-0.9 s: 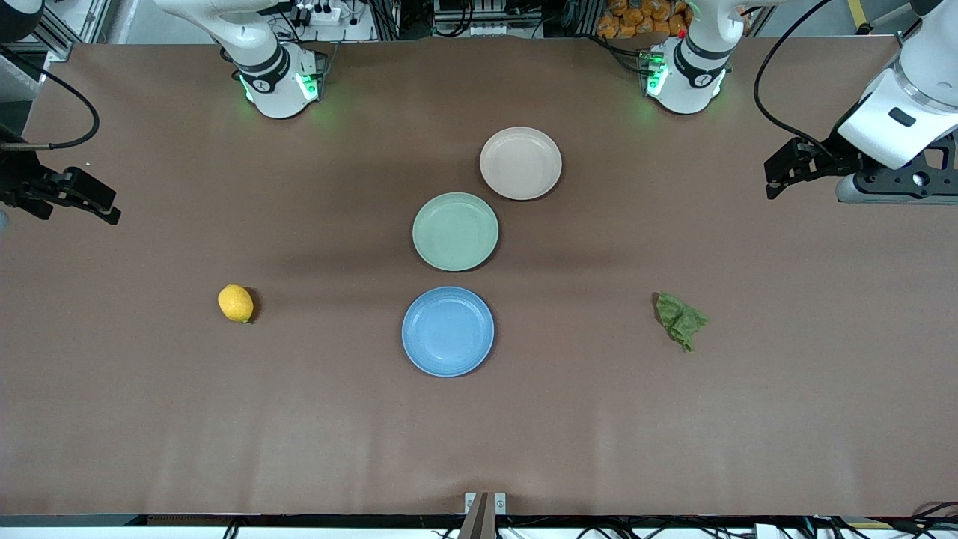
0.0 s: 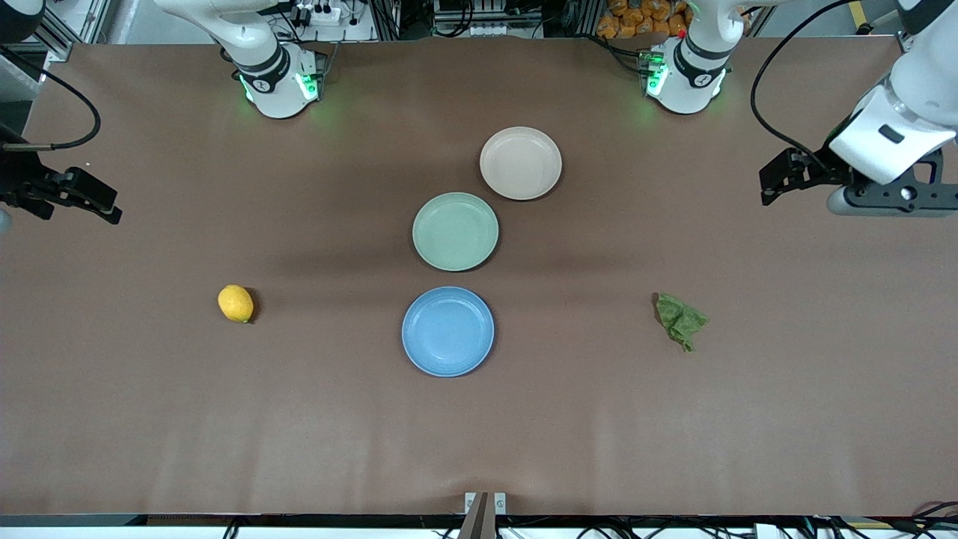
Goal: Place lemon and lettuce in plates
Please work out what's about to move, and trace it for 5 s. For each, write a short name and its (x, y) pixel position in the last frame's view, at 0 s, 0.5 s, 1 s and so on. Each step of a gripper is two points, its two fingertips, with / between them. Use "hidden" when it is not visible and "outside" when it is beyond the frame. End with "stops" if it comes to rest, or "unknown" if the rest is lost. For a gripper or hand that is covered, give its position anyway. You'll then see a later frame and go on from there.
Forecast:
yellow lemon: (235, 304) (235, 304) (235, 304) (235, 304) (235, 304) (236, 305) (238, 303) (283, 304) (368, 315) (423, 329) (442, 335)
green lettuce leaf: (680, 319) (680, 319) (680, 319) (680, 319) (680, 319) (680, 319) (681, 320) (684, 323) (675, 317) (641, 279) hidden
robot's left gripper: (765, 202)/(828, 203) (742, 249)/(798, 245) (696, 298)/(741, 288) (666, 305)/(705, 294) (662, 315)/(699, 305) (663, 319)/(700, 309) (665, 321)/(697, 312) (678, 323)/(686, 321) (675, 316)/(676, 315) (636, 278)/(638, 277) (595, 230)/(596, 229)
robot's right gripper: (55, 214)/(117, 218) (100, 247)/(155, 251) (162, 274)/(209, 273) (197, 288)/(239, 285) (213, 300)/(252, 297) (220, 304)/(257, 302) (228, 300)/(256, 298) (270, 296)/(300, 296) (355, 305)/(384, 307) (424, 321)/(452, 325) (429, 330)/(457, 333)

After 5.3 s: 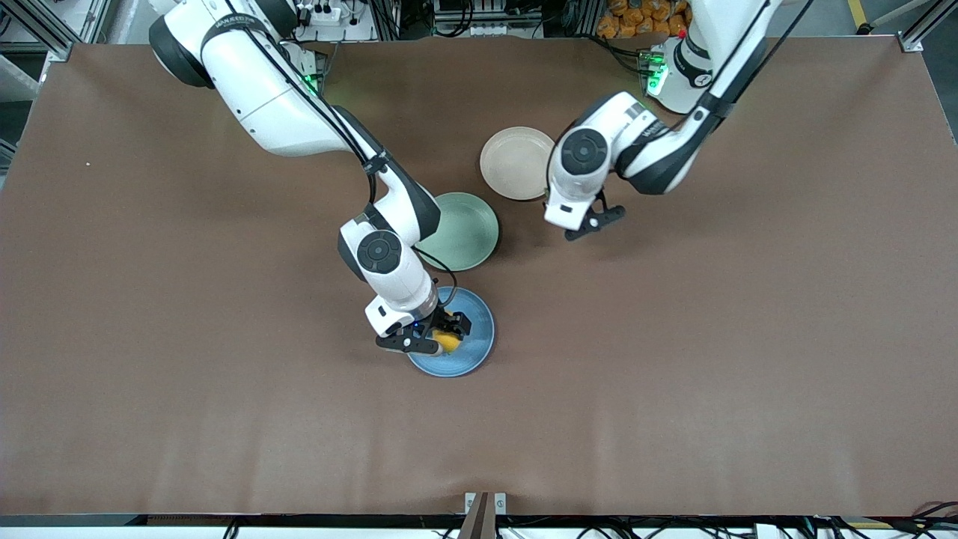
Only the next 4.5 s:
robot's left gripper: (569, 206)/(571, 205) (536, 171)/(538, 170) (514, 159)/(533, 149) (495, 199)/(529, 179) (558, 267)/(594, 242) (604, 268)/(647, 248) (674, 254)/(723, 242) (731, 225)/(787, 218) (761, 213)/(824, 212) (769, 196)/(833, 199)
robot's right gripper: (422, 332)/(460, 337) (393, 322)/(434, 332) (292, 308)/(339, 313) (228, 297)/(275, 296) (156, 293)/(204, 289) (97, 242)/(152, 238) (40, 195)/(104, 192) (33, 195)/(98, 196) stops

